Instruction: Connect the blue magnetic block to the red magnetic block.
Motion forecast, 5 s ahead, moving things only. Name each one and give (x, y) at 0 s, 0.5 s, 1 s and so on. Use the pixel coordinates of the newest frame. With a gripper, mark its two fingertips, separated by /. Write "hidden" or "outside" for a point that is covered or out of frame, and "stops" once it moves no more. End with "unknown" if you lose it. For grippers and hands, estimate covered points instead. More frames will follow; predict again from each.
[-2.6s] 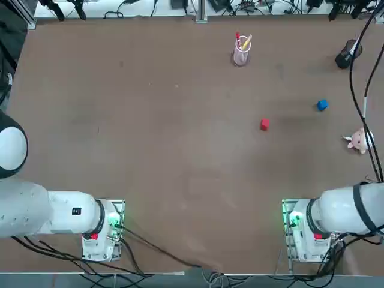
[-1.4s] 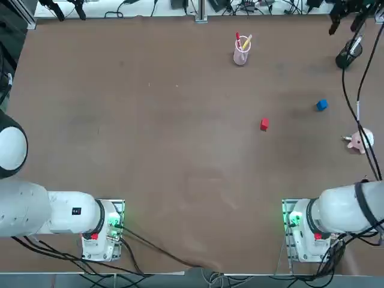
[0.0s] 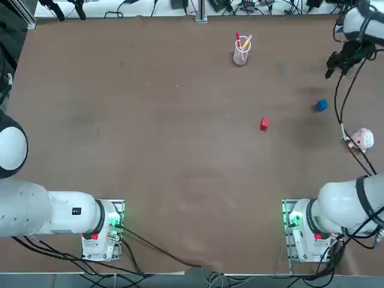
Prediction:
blue magnetic block: (322, 105) (322, 105) (322, 105) (322, 105) (322, 105) (322, 105) (321, 99) (321, 92) (315, 88) (305, 88) (299, 89)
right gripper: (327, 77)/(344, 74) (322, 90)/(337, 87) (320, 97)/(334, 95) (319, 102)/(332, 101) (317, 104)/(331, 103) (316, 107)/(329, 106) (316, 101)/(328, 100) (316, 95)/(326, 93) (310, 91)/(320, 90) (300, 91)/(310, 89) (295, 92)/(304, 90)

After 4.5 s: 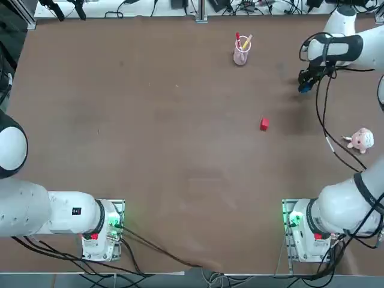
right gripper: (300, 91)/(310, 89) (295, 92)/(304, 90) (292, 91)/(305, 89) (293, 88)/(307, 86) (292, 79)/(307, 78) (281, 82)/(297, 81) (269, 93)/(285, 92) (263, 104)/(278, 104) (257, 113)/(273, 116) (257, 115)/(273, 119) (257, 118)/(273, 122)

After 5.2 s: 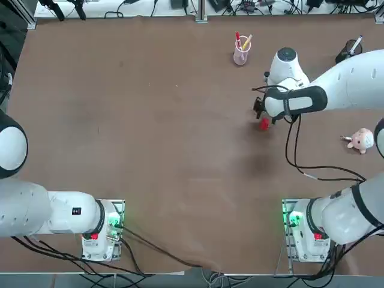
red magnetic block: (264, 124) (264, 124) (264, 124) (264, 124) (264, 124) (264, 123) (262, 116) (265, 101) (275, 89) (283, 84) (288, 85)
right gripper: (257, 119)/(273, 124) (257, 121)/(272, 126) (256, 122)/(271, 127) (256, 123)/(271, 127) (258, 124)/(270, 127) (259, 124)/(268, 127) (257, 117)/(267, 120) (260, 102)/(270, 106) (270, 87)/(279, 95) (279, 81)/(285, 91) (284, 82)/(289, 92)

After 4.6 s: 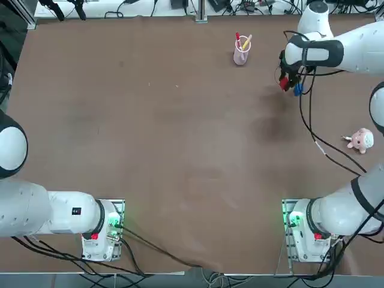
red magnetic block: (284, 83) (288, 85) (290, 85) (289, 88) (289, 89) stops
right gripper: (281, 80)/(286, 91) (285, 81)/(289, 92) (287, 81)/(290, 92) (286, 83)/(290, 94) (287, 84)/(291, 95) (287, 85)/(291, 96) (287, 85)/(291, 97) (288, 85)/(291, 97) (289, 85)/(292, 97) (289, 83)/(293, 96) (291, 73)/(297, 90)

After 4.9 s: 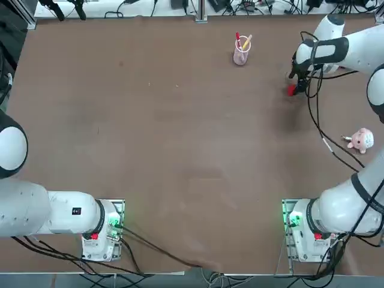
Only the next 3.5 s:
right gripper: (290, 77)/(295, 94) (295, 61)/(303, 77) (301, 44)/(311, 59) (311, 37)/(327, 49) (322, 30)/(341, 38) (332, 23)/(353, 26) (327, 20)/(349, 22) (325, 19)/(347, 20)

